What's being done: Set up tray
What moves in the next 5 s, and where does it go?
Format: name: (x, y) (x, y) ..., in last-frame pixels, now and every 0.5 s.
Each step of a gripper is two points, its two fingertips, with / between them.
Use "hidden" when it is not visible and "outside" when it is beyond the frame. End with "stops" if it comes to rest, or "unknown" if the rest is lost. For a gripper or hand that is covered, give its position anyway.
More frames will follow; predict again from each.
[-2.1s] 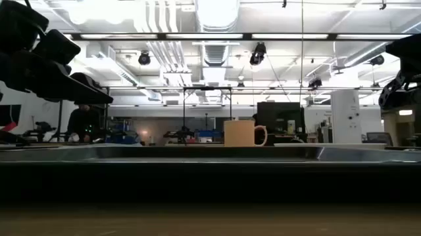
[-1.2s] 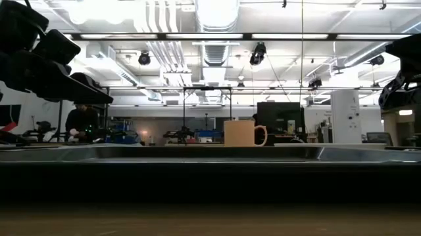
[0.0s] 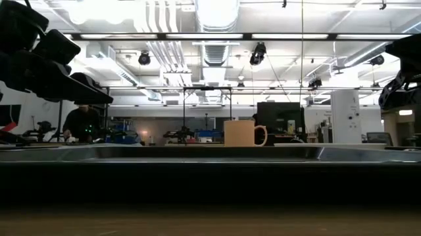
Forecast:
robot's left gripper: (108, 105)/(96, 103) (108, 105)/(96, 103) (108, 105)/(96, 103) (109, 103)/(95, 105) (109, 103)/(95, 106) (105, 110)/(99, 97) (106, 109)/(100, 94) (107, 109)/(104, 96) (110, 103)/(106, 89) (118, 78)/(115, 64) (118, 77)/(117, 64)
robot's right gripper: (393, 44)/(387, 48) (393, 44)/(387, 47) (394, 44)/(387, 48) (393, 44)/(387, 47) (394, 44)/(387, 47) (393, 43)/(388, 48) (395, 42)/(387, 49) (394, 43)/(388, 48) (388, 11)/(379, 22) outside outside

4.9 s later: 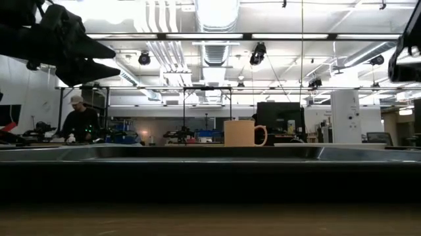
peach mug: (241, 135) (241, 135) (241, 135) (241, 135) (241, 135) (241, 135) (241, 135) (241, 130) (235, 107) (207, 81) (197, 96)
robot's left gripper: (118, 77)/(117, 64) (118, 78)/(117, 64) (118, 86)/(117, 73) (118, 104)/(119, 94) (119, 105)/(120, 95) (119, 105)/(120, 95) (119, 105)/(120, 95) (119, 104)/(121, 94) (124, 92)/(129, 81) (142, 78)/(147, 73) (149, 72)/(163, 66)
robot's right gripper: outside outside (294, 9)/(303, 8) (253, 72)/(262, 72) (234, 103)/(242, 104) (244, 112)/(253, 113) (247, 137)/(254, 137) (248, 130)/(248, 130) (244, 95)/(244, 95) (216, 79)/(216, 79) (210, 86)/(210, 86)

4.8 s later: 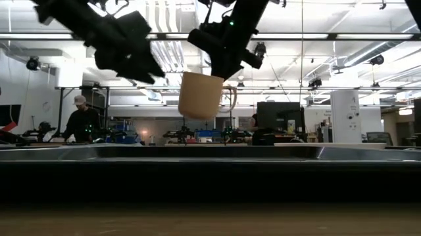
peach mug: (203, 96) (188, 95) (186, 97) (179, 85) (167, 92) (160, 91) (161, 91) (158, 90) (155, 89) (143, 103) (128, 121)
robot's left gripper: (152, 80)/(162, 74) (153, 72)/(166, 63) (161, 66)/(161, 68) (163, 52)/(150, 67) (154, 66)/(139, 81) (150, 70)/(134, 85) (148, 70)/(131, 81) (145, 68)/(140, 71) (140, 76)/(140, 76) (125, 90)/(125, 90) (113, 100)/(113, 100)
robot's right gripper: (212, 88)/(212, 88) (198, 85)/(198, 85) (194, 90)/(194, 90) (187, 83)/(187, 83) (173, 87)/(174, 87) (168, 86)/(168, 86) (166, 82)/(166, 83) (161, 79)/(161, 79) (158, 60)/(161, 64) (162, 40)/(168, 48) (176, 73)/(181, 75)

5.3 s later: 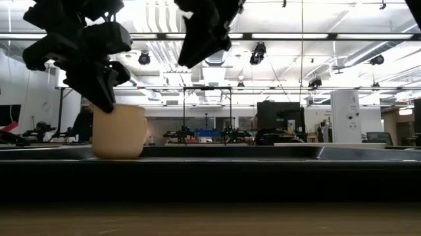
peach mug: (119, 132) (119, 131) (119, 131) (119, 131) (117, 130) (114, 130) (113, 128) stops
robot's left gripper: (114, 110)/(114, 110) (124, 99)/(121, 98) (137, 84)/(134, 87) (145, 102)/(141, 102) (145, 123)/(145, 123) (130, 128)/(130, 128) (117, 126)/(117, 126) (93, 133)/(93, 133) (88, 124)/(88, 124) (86, 121)/(86, 121) (88, 119)/(88, 119)
robot's right gripper: (181, 65)/(186, 68) (191, 63)/(196, 67) (186, 76)/(191, 80) (180, 73)/(184, 79) (177, 67)/(182, 74) (177, 67)/(182, 74) (178, 65)/(182, 71) (176, 61)/(180, 68) (138, 104)/(144, 108) (122, 118)/(127, 120) (128, 121)/(133, 122)

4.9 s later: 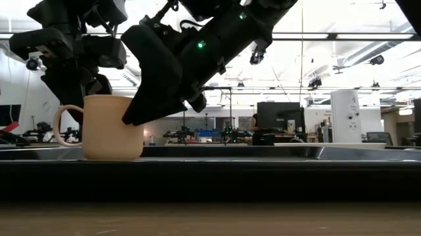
peach mug: (109, 128) (120, 129) (131, 131) (139, 132) (139, 132) (138, 132) (131, 132) (122, 132) stops
robot's left gripper: (87, 119)/(87, 119) (89, 121)/(89, 121) (106, 121)/(106, 121) (92, 126)/(92, 126) (112, 99)/(112, 99) (115, 79)/(115, 79) (115, 84)/(115, 84) (116, 83)/(116, 83) (118, 81)/(118, 81) (95, 44)/(95, 44) (94, 39)/(94, 39)
robot's right gripper: (127, 120)/(132, 122) (134, 123)/(139, 124) (130, 117)/(134, 119) (132, 121)/(136, 122) (172, 137)/(175, 137) (172, 129)/(175, 129) (162, 125)/(166, 125) (149, 121)/(153, 122) (196, 121)/(200, 121) (289, 77)/(293, 78) (339, 91)/(345, 92)

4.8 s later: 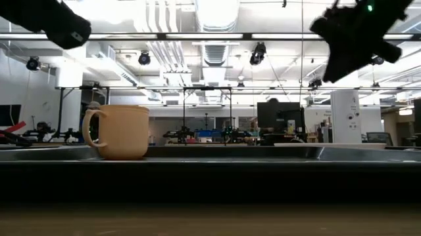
white plate: (330, 148) (330, 148) (330, 148) (330, 148) (330, 148) (330, 148) (330, 148) (325, 129) (315, 96) (242, 108) (195, 118)
robot's left gripper: (89, 25)/(89, 25) (99, 44)/(99, 44) (100, 45)/(100, 45) (99, 45)/(99, 45) (99, 45)/(99, 45) stops
robot's right gripper: (324, 83)/(328, 84) (351, 103)/(361, 102) (370, 122)/(379, 121) (347, 122)/(350, 121) (329, 131)/(331, 131) (330, 132)/(332, 133) (324, 153)/(326, 152) (326, 140)/(326, 140) (306, 76)/(306, 76) (259, 101)/(259, 101) (219, 103)/(219, 103)

